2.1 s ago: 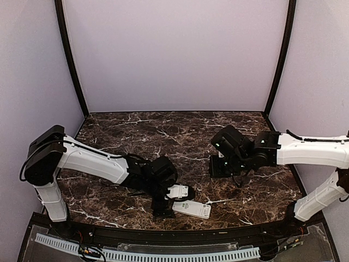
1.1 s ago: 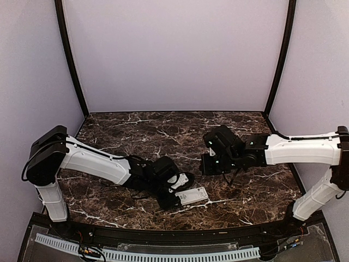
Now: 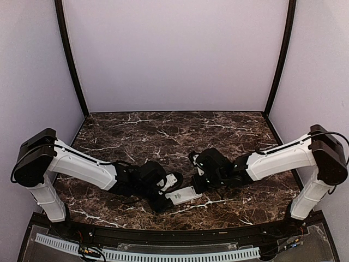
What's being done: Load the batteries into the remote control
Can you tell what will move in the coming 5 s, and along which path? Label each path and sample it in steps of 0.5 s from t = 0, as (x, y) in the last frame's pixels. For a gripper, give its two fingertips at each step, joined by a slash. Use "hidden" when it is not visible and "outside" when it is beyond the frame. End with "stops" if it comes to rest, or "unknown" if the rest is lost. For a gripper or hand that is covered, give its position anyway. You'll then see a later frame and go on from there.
white remote control: (184, 195) (184, 195) (185, 195) (187, 194) (189, 194) (190, 195) stops
robot's left gripper: (164, 195)/(173, 207) (166, 195)/(173, 208) (170, 194)/(177, 207) (173, 194)/(179, 206) (174, 195)/(180, 206) (176, 195)/(181, 206) (177, 195)/(182, 206) stops
robot's right gripper: (192, 183)/(193, 182) (194, 184)/(195, 184) (193, 184)/(194, 183) (194, 184)/(194, 183) (196, 186)/(197, 185) (198, 187)/(199, 187) (200, 189)/(201, 189) (201, 190)/(202, 189) (203, 191)/(205, 190) (203, 192)/(209, 189) (203, 188)/(207, 187)

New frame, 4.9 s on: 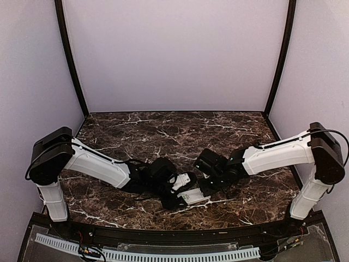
white remote control: (193, 196) (193, 196) (193, 196) (193, 196) (193, 196) (190, 196) (182, 196) stops
robot's left gripper: (179, 195)/(184, 206) (180, 196)/(184, 206) (180, 196)/(184, 206) (179, 196)/(184, 206) (180, 196)/(184, 206) (179, 195)/(184, 206) (157, 189)/(167, 210) (141, 156)/(160, 172) (157, 186)/(168, 208) (165, 187)/(173, 205) (169, 193)/(175, 206)
robot's right gripper: (204, 189)/(207, 187) (203, 188)/(205, 187) (204, 189)/(206, 188) (205, 191)/(208, 190) (200, 184)/(203, 183) (197, 182)/(201, 182) (195, 176)/(214, 174) (200, 164)/(217, 162) (197, 178)/(206, 177) (196, 187)/(201, 186) (196, 191)/(201, 190)

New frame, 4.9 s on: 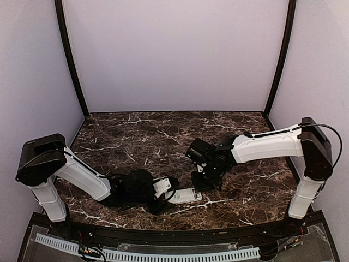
robot's right gripper: (196, 191)/(201, 190) (194, 191)/(199, 190) (196, 190)/(199, 190) (194, 191)/(197, 190) (195, 190)/(197, 190) (196, 189)/(197, 189) (196, 184)/(197, 184) (194, 182)/(195, 181) (194, 186)/(195, 185) (196, 188)/(197, 188) (197, 189)/(198, 189)

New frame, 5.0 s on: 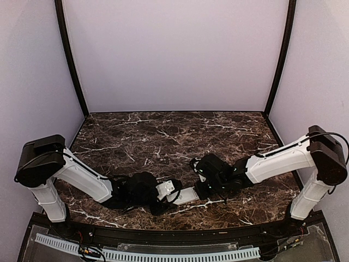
robot's right gripper: (197, 189)/(198, 189) (198, 190)/(199, 189) (197, 190)/(200, 189) (199, 191)/(202, 190) (201, 191)/(205, 189) (203, 187)/(209, 184) (196, 177)/(198, 176) (196, 182)/(197, 182) (195, 185)/(195, 185) (197, 186)/(197, 186) (201, 191)/(201, 191)

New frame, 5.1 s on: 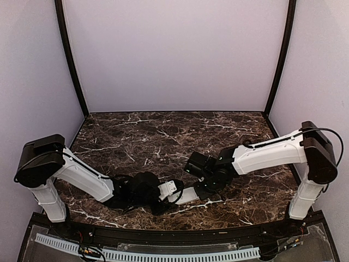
purple battery: hidden hidden hidden (104, 185) hidden hidden hidden (121, 187) (154, 167) (187, 170) (200, 179)
robot's left gripper: (171, 193)/(176, 205) (170, 187)/(179, 207) (161, 164)/(175, 184) (92, 117)/(116, 121) (92, 122)/(116, 128) (93, 122)/(117, 129) (93, 122)/(117, 129) (95, 123)/(118, 131) (102, 122)/(122, 132) (120, 134)/(137, 146) (151, 177)/(164, 196)
robot's right gripper: (204, 191)/(204, 191) (204, 179)/(207, 178) (188, 160)/(201, 156) (123, 143)/(137, 135) (100, 186)/(110, 174) (103, 188)/(107, 181) (109, 188)/(109, 188) (120, 190)/(121, 190) (158, 163)/(159, 163) (195, 174)/(196, 174) (204, 182)/(205, 183)

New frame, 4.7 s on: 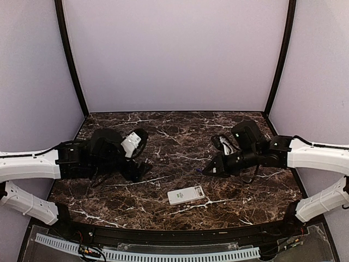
purple battery: (199, 171) (201, 185) (201, 190) (200, 191) hidden hidden (198, 193) stops
robot's left gripper: (136, 152)/(152, 167) (155, 183)/(167, 203) (165, 190)/(174, 209) (168, 190)/(176, 208) (171, 192)/(178, 207) (173, 192)/(179, 207) (173, 192)/(179, 207) (173, 192)/(179, 206) (169, 193)/(176, 210) stops
robot's right gripper: (203, 173)/(204, 173) (204, 189)/(205, 189) (204, 191)/(205, 191) (202, 195)/(203, 195) (200, 195)/(201, 195) (198, 194)/(199, 194) (194, 191)/(201, 191) (193, 179)/(199, 175) (196, 183)/(201, 179) (203, 196)/(204, 196) (203, 202)/(203, 202)

